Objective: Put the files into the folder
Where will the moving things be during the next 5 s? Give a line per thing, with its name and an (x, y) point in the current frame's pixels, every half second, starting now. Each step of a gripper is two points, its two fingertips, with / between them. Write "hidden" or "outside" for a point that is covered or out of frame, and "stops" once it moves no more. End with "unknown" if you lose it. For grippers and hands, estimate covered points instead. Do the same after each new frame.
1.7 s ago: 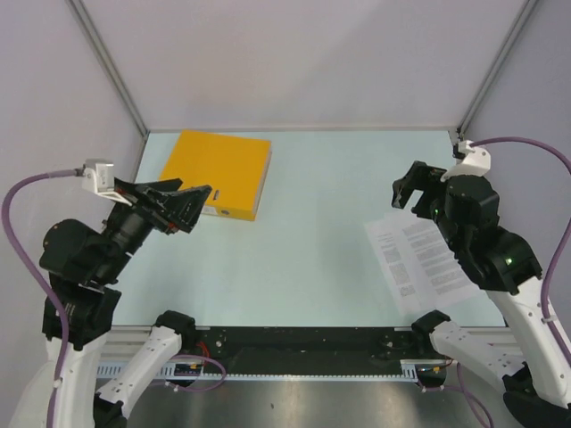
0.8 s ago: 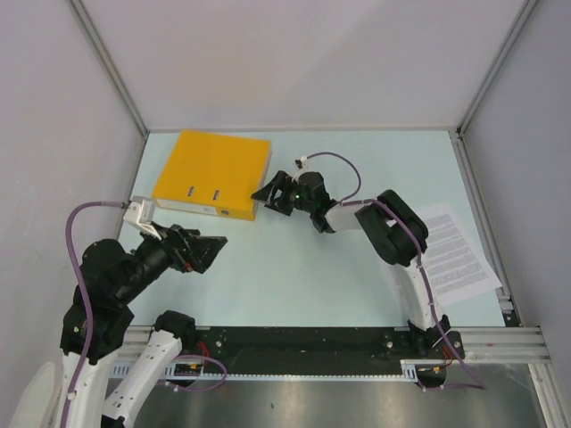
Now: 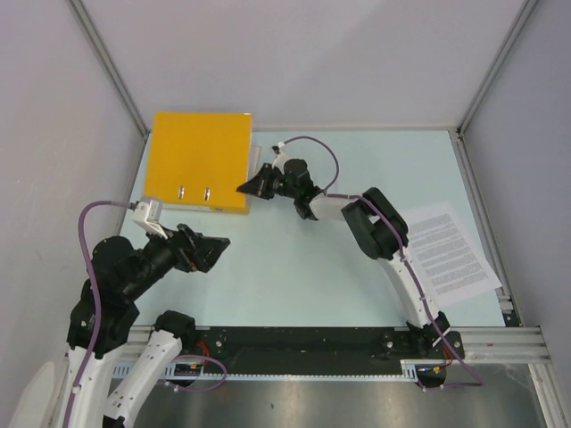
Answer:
yellow ring binder: (202, 164) (232, 174) (257, 186) (255, 197) (254, 209) (252, 219) (250, 226) stops
robot's left gripper: (203, 234)/(228, 237) (172, 230)/(194, 210) (179, 237)/(193, 209) (195, 241)/(205, 227) (174, 235)/(184, 227) (138, 227)/(167, 208) (193, 223)/(220, 211) (225, 207)/(246, 198) (255, 190)/(269, 186) (266, 205)/(278, 205) (265, 207)/(275, 207)
robot's right gripper: (241, 189)/(241, 189) (261, 208)/(261, 208) (268, 235)/(268, 235) (267, 250)/(268, 248) (253, 279)/(271, 256) (242, 262)/(260, 256) (210, 267)/(222, 268) (267, 209)/(283, 209) (279, 195)/(282, 195) (275, 206)/(281, 205) (276, 208)/(279, 208)

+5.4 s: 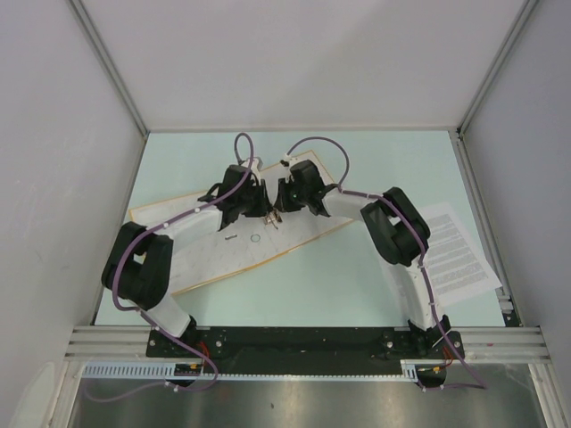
yellow ring binder: (246, 224) (245, 224) (245, 225) (248, 229) (248, 230) (246, 233) (243, 236) (242, 238) (240, 238) (233, 235) (228, 234)
robot's left gripper: (268, 209)/(272, 209) (266, 210)/(272, 210) (261, 220)/(270, 220) (268, 221)/(268, 221) (268, 222)/(269, 222) (265, 223)/(267, 223) (254, 215)/(274, 215) (266, 220)/(282, 225) (262, 226)/(264, 228) (248, 222)/(258, 229) (273, 189)/(294, 196)
robot's right gripper: (276, 209)/(278, 209) (276, 210)/(277, 210) (275, 214)/(276, 214) (277, 214)/(280, 214) (278, 215)/(278, 215) (275, 216)/(280, 215) (274, 220)/(283, 219) (305, 189)/(324, 192) (331, 200)/(347, 202) (326, 228)/(341, 230) (364, 217)/(389, 227)

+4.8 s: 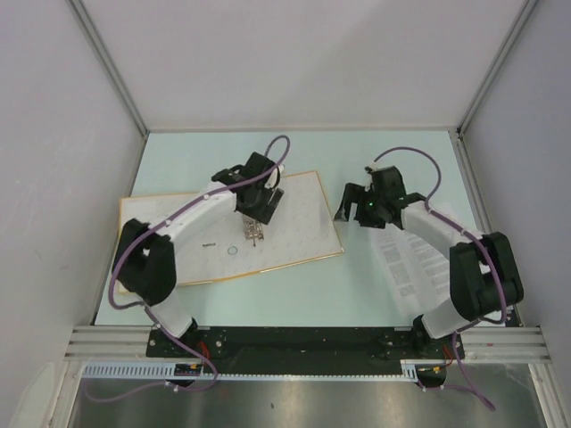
printed text sheet: (443, 253) (443, 253) (443, 253) (443, 253) (443, 253) (443, 253) (443, 253) (441, 252) (440, 250) (438, 246) (438, 242)
robot's left gripper: (246, 209)/(265, 219) (331, 213)/(348, 220) (338, 229)/(356, 234) (345, 226)/(362, 230) (407, 243)/(421, 246) (417, 254)/(430, 251) stops
robot's right gripper: (336, 218)/(360, 223) (383, 244)/(404, 252) (373, 250)/(389, 258) (393, 223)/(417, 240) (453, 247)/(470, 273) (466, 263)/(477, 293) (466, 271)/(473, 301) (455, 255)/(464, 285) (444, 247)/(455, 275) (453, 241)/(465, 269) (465, 236)/(476, 263)

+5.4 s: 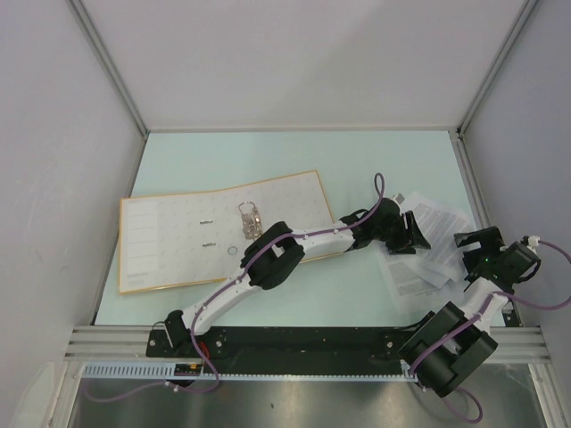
robot's right gripper: (457, 235)/(468, 260) (457, 227)/(461, 253) (459, 236)/(462, 260) (462, 255)/(463, 257) (467, 244)/(471, 255) (467, 246)/(470, 256) (462, 246)/(465, 258) (455, 242)/(458, 263) (450, 241)/(455, 263) (461, 238)/(468, 260) (459, 244)/(464, 266)

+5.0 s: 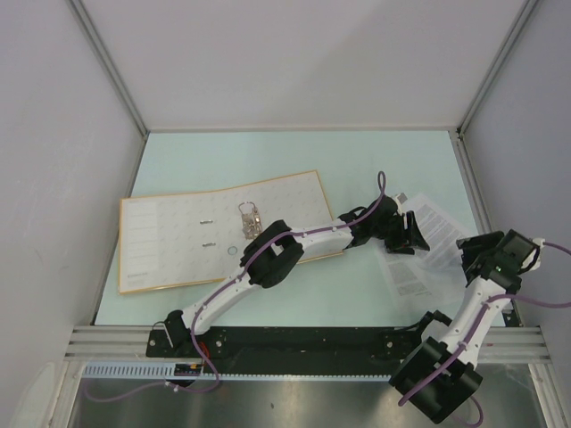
printed text sheet: (442, 236) (444, 241) (440, 238) (433, 232) (382, 184) (341, 181) (314, 198) (312, 203) stops
robot's left gripper: (414, 252)/(428, 248) (414, 252)/(428, 248) (414, 252)/(428, 248) (405, 237)/(421, 235) (302, 147)/(318, 147) (238, 204)/(258, 201) (234, 220)/(253, 215) (238, 210)/(256, 206) (243, 210)/(260, 209) (253, 215)/(274, 222) (253, 225)/(259, 230)
robot's right gripper: (459, 243)/(465, 264) (458, 260)/(460, 277) (462, 270)/(462, 270) (449, 230)/(449, 230) (396, 133)/(396, 133) (345, 122)/(345, 122) (321, 225)/(321, 225) (311, 234)/(314, 236) (302, 245)/(327, 246) (343, 207)/(365, 212) (341, 209)/(362, 214)

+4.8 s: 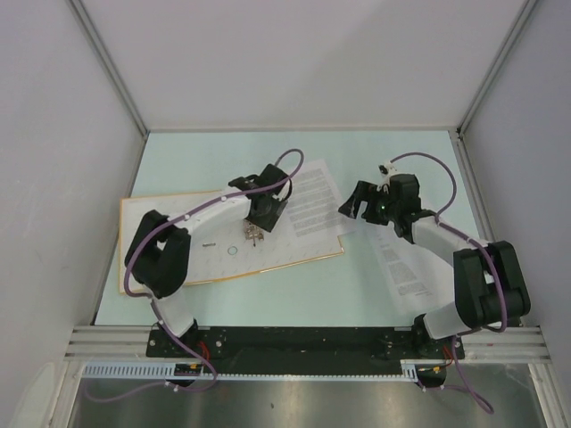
yellow ring binder: (228, 234) (224, 244) (221, 250) (219, 253) (219, 253) (220, 253) (220, 252) (219, 252) stops
printed text sheet: (310, 201) (306, 202) (294, 198) (287, 196) (286, 197) (290, 201) (295, 206) (298, 210) (300, 214) stops
robot's left gripper: (250, 218)/(266, 227) (249, 232)/(253, 235) (252, 214)/(273, 225) (293, 210)/(303, 211) (293, 218)/(295, 218) (296, 218)/(296, 217) (298, 223)/(299, 223) (278, 239)/(297, 243) (276, 221)/(290, 225) (281, 226)/(291, 227) (243, 214)/(258, 213)
robot's right gripper: (341, 209)/(362, 214) (338, 203)/(359, 208) (330, 214)/(350, 218) (331, 205)/(345, 218) (326, 203)/(333, 216) (325, 199)/(334, 211) (322, 224)/(336, 228) (309, 256)/(324, 257) (329, 209)/(350, 211) (314, 216)/(335, 215) (291, 211)/(308, 213)

